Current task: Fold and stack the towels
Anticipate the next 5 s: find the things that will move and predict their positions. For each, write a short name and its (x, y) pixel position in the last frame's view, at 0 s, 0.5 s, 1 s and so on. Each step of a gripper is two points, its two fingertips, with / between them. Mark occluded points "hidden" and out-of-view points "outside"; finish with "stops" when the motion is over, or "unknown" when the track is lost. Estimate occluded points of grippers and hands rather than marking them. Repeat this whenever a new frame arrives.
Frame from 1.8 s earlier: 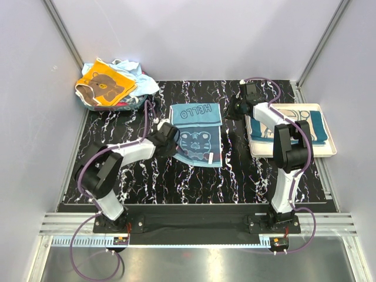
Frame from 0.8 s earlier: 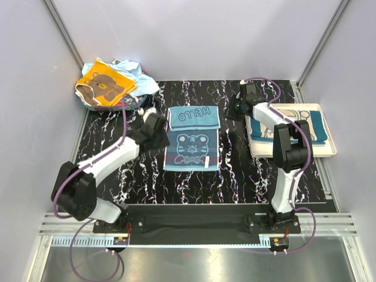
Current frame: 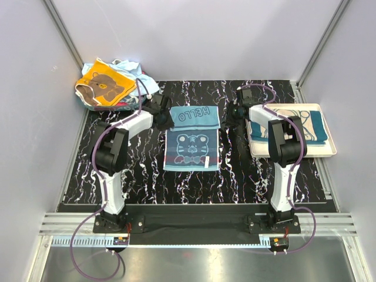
robot's left gripper: (168, 128)/(172, 126) (169, 129)/(172, 128) (170, 128)/(172, 128) (171, 128)/(171, 128) (172, 126)/(172, 126) (169, 120)/(169, 120) (164, 125)/(164, 125) (165, 138)/(165, 138) (166, 139)/(166, 139) (164, 144)/(164, 144) (162, 150)/(162, 150)
robot's right gripper: (221, 123)/(225, 125) (221, 123)/(225, 124) (219, 124)/(223, 125) (218, 125)/(223, 126) (219, 126)/(219, 126) (219, 122)/(219, 122) (219, 123)/(219, 123) (218, 138)/(218, 138) (220, 138)/(220, 138) (220, 147)/(220, 147) (220, 152)/(220, 152)

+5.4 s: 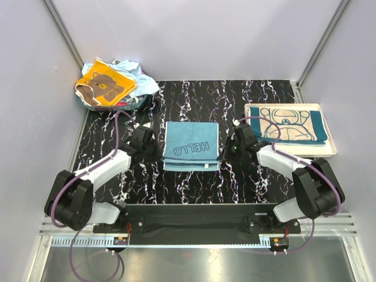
robot's left gripper: (163, 158)/(163, 158) (162, 157)/(162, 157) (162, 158)/(162, 158) (164, 166)/(164, 166) (164, 166)/(164, 166) (164, 166)/(164, 166) (164, 166)/(164, 166) (164, 170)/(164, 170) (158, 162)/(166, 160) (162, 126)/(168, 124) (166, 130)/(169, 129)
robot's right gripper: (218, 159)/(218, 159) (219, 158)/(219, 158) (218, 160)/(218, 160) (218, 166)/(218, 166) (218, 166)/(218, 166) (219, 166)/(219, 166) (220, 166)/(220, 166) (220, 170)/(221, 170) (220, 158)/(228, 160) (208, 126)/(215, 128) (206, 130)/(210, 130)

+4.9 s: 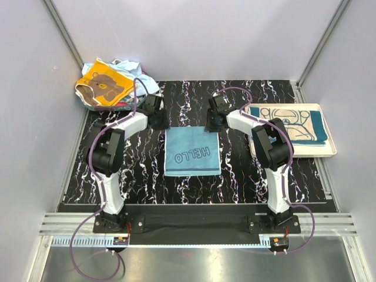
blue HELLO towel: (192, 151) (193, 149) (193, 149) (193, 149) (193, 149) (194, 149) (195, 148) (195, 144) (195, 144) (195, 150) (195, 151)
robot's left gripper: (166, 128)/(169, 127) (163, 128)/(166, 127) (162, 124)/(167, 123) (166, 123)/(171, 121) (167, 128)/(172, 126) (168, 127)/(172, 126) (170, 126)/(170, 126) (170, 118)/(170, 118) (168, 127)/(168, 127) (167, 134)/(167, 134) (167, 138)/(167, 138)
robot's right gripper: (206, 130)/(210, 131) (208, 129)/(212, 130) (213, 125)/(218, 126) (217, 126)/(223, 127) (218, 128)/(224, 129) (219, 127)/(222, 128) (220, 127)/(220, 127) (222, 123)/(222, 123) (224, 128)/(224, 128) (224, 140)/(224, 140) (223, 147)/(223, 147)

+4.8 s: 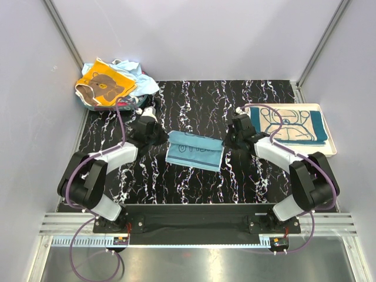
blue HELLO towel: (195, 151) (195, 152) (195, 153) (195, 154) (195, 155) (195, 155) (195, 155) (197, 156) (197, 156) stops
robot's left gripper: (167, 136)/(167, 136) (166, 142)/(166, 142) (166, 144)/(166, 144) (165, 146)/(165, 146) (165, 151)/(165, 151) (160, 151)/(166, 149) (179, 146)/(184, 146) (182, 158)/(187, 158) (185, 154)/(189, 154) (197, 165)/(201, 166) (202, 167)/(206, 167)
robot's right gripper: (224, 144)/(224, 144) (223, 149)/(223, 149) (223, 153)/(223, 153) (223, 156)/(223, 156) (222, 159)/(222, 159) (223, 159)/(227, 160) (220, 158)/(225, 159) (220, 169)/(223, 170) (221, 168)/(225, 169) (222, 166)/(228, 167) (218, 163)/(231, 166)

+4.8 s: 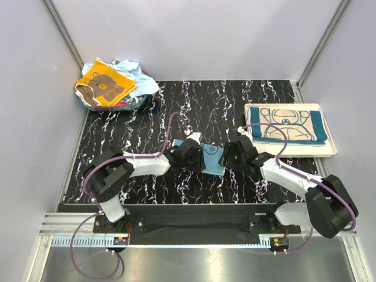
blue HELLO towel: (199, 157) (200, 158) (201, 158) (208, 150) (235, 134) (253, 120) (259, 113) (263, 108) (274, 120) (277, 124) (278, 125)
robot's left gripper: (201, 166)/(205, 167) (202, 167)/(206, 168) (203, 168)/(207, 169) (189, 143)/(195, 144) (163, 157)/(169, 159) (161, 161)/(167, 163) (161, 161)/(167, 163) (161, 161)/(167, 163) (163, 164)/(168, 166) (163, 164)/(169, 166) (162, 157)/(170, 159)
robot's right gripper: (220, 162)/(230, 164) (217, 158)/(228, 161) (221, 157)/(221, 157) (227, 146)/(227, 146) (248, 119)/(248, 119) (272, 101)/(272, 101) (274, 95)/(274, 95) (279, 90)/(279, 90) (296, 113)/(296, 113) (288, 122)/(300, 125) (285, 108)/(304, 117)

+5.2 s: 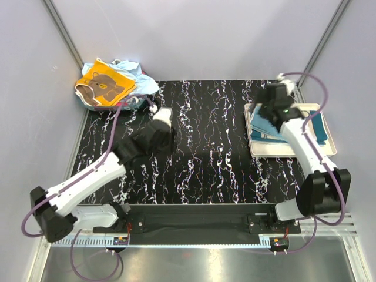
orange bear towel: (104, 85) (104, 85) (104, 85) (104, 85) (104, 85) (113, 85) (146, 93) (187, 141) (191, 168) (193, 173) (193, 173)
robot's left gripper: (166, 143)/(175, 144) (125, 93)/(133, 88) (111, 100)/(117, 94) (109, 98)/(112, 94) (112, 94)/(112, 94) (121, 83)/(121, 83) (150, 53)/(150, 53) (203, 128)/(203, 128) (200, 201)/(200, 201) (176, 157)/(185, 156) (149, 166)/(156, 160)
robot's right gripper: (255, 109)/(274, 116) (233, 121)/(249, 128) (222, 125)/(238, 130) (219, 129)/(235, 134) (219, 129)/(234, 134) (217, 129)/(233, 134) (218, 127)/(234, 131) (231, 120)/(248, 126) (225, 129)/(242, 134) (201, 118)/(210, 118) (179, 129)/(186, 127)

